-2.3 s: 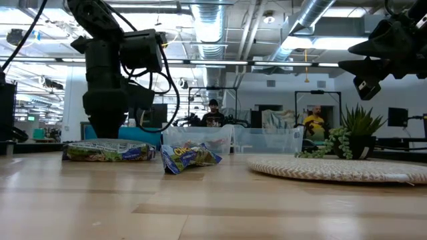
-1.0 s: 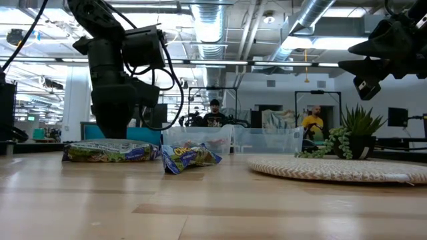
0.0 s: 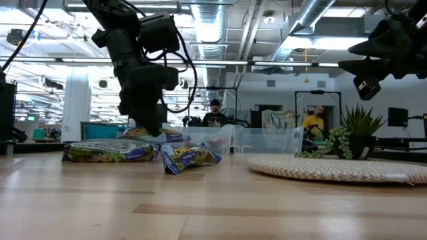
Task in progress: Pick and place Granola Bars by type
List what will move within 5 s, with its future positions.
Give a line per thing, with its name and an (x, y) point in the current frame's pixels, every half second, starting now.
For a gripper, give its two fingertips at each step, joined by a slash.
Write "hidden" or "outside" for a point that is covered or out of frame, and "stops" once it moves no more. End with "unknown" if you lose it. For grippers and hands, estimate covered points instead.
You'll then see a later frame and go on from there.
blue granola bar: (153, 136) (190, 118) (242, 77) (253, 151) (253, 151) (253, 151) (253, 151) (251, 151) (250, 151) (255, 151) (257, 152)
robot's left gripper: (155, 137)/(157, 136) (191, 118)/(193, 116) (241, 75)/(244, 72) (257, 80)/(259, 78) (255, 86)/(257, 84) (243, 105)/(248, 103) (236, 129)/(242, 130) (236, 145)/(242, 147) (232, 144)/(238, 147) (238, 150)/(238, 150) (245, 150)/(245, 150)

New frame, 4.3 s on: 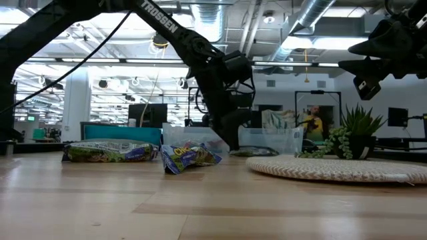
blue granola bar: (254, 151) (256, 152) (258, 152) (260, 152) (260, 152) (260, 152) (259, 150) (262, 122) (264, 93) (264, 123) (264, 148)
robot's left gripper: (236, 149)/(237, 149) (242, 152)/(242, 152) (244, 148)/(244, 148) (247, 136)/(250, 135) (244, 149)/(250, 150) (240, 150)/(244, 151) (240, 152)/(240, 152) (244, 127)/(244, 127) (252, 87)/(252, 87) (250, 90)/(252, 89) (245, 93)/(253, 91)

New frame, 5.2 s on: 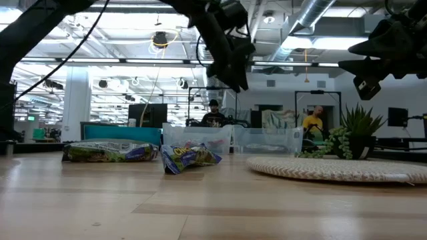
green and blue granola bar: (109, 151) (109, 151) (109, 151) (109, 151) (109, 151) (109, 151) (109, 151) (111, 151) (126, 151) (143, 152) (145, 152)
robot's left gripper: (240, 92)/(247, 90) (238, 83)/(244, 79) (216, 93)/(222, 88) (162, 112)/(169, 105) (116, 124)/(121, 118) (104, 130)/(105, 125) (110, 152)/(109, 151) (107, 161)/(106, 163) (107, 162)/(107, 162) (140, 148)/(142, 145) (144, 146)/(145, 144)

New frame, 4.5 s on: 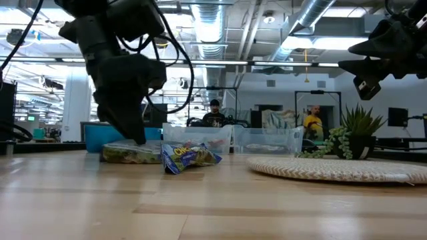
green and blue granola bar: (143, 152) (145, 152) (146, 152) (151, 150) (171, 139) (206, 101) (243, 58) (252, 70) (257, 88) (257, 117) (261, 135)
robot's left gripper: (140, 148)/(142, 145) (144, 146)/(145, 144) (140, 148)/(141, 143) (131, 159)/(131, 158) (138, 156)/(139, 155) (197, 112)/(200, 109) (233, 60)/(236, 56) (244, 67)/(247, 65) (250, 88)/(252, 87) (246, 97)/(249, 96) (243, 98)/(250, 97)

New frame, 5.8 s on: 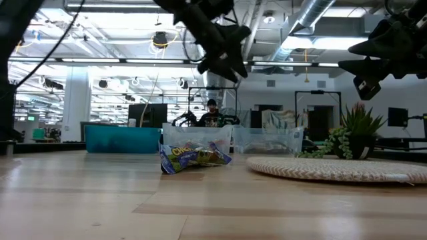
blue Chewy granola bar: (193, 157) (193, 157) (193, 157) (193, 157) (193, 157) (193, 157) (196, 156) (200, 154) (213, 124) (231, 74) (241, 58)
robot's left gripper: (239, 81)/(247, 77) (201, 91)/(209, 82) (166, 109)/(176, 97) (179, 128)/(189, 117) (196, 142)/(212, 134) (189, 149)/(205, 143) (190, 164)/(207, 158) (198, 163)/(202, 161) (221, 128)/(225, 126) (245, 76)/(247, 74) (239, 53)/(240, 51)

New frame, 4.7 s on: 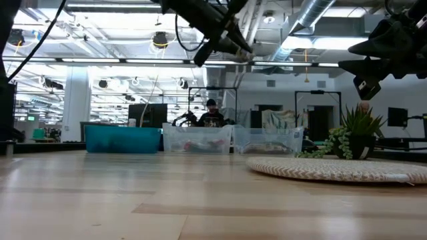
blue Chewy granola bar: (238, 55) (242, 60) (260, 79) (262, 123) (263, 141) stops
robot's left gripper: (249, 57)/(251, 54) (247, 58)/(248, 56) (261, 80)/(262, 80) (258, 84)/(262, 83) (258, 87)/(262, 85) (267, 95)/(272, 92) (246, 101)/(250, 97) (184, 93)/(186, 87) (148, 85)/(148, 78) (134, 74)/(132, 67) (125, 64)/(123, 57)

